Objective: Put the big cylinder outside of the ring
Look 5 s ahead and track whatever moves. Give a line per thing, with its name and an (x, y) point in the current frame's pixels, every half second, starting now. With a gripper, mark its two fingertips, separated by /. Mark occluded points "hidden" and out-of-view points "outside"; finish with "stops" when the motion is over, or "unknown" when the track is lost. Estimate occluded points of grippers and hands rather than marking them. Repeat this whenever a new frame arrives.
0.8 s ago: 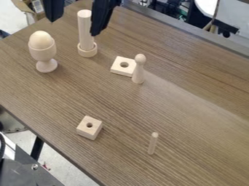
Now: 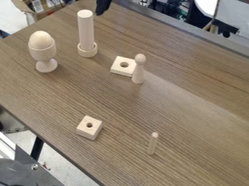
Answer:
big wooden cylinder: (86, 32) (86, 32) (86, 32) (86, 32) (85, 31) (83, 30) (83, 25) (86, 18) (89, 9) (99, 14) (103, 21)
wooden ring: (88, 49) (88, 49) (88, 49) (88, 49) (87, 49) (84, 48) stops
black robot gripper: (65, 1)/(98, 15) (63, 10)/(94, 20) (61, 19)/(90, 25) (62, 21)/(90, 27) (67, 21)/(91, 26) (71, 23)/(89, 26) (71, 17)/(89, 20) (74, 9)/(92, 11) (77, 0)/(96, 2) (87, 6)/(105, 9) (92, 12)/(110, 16)

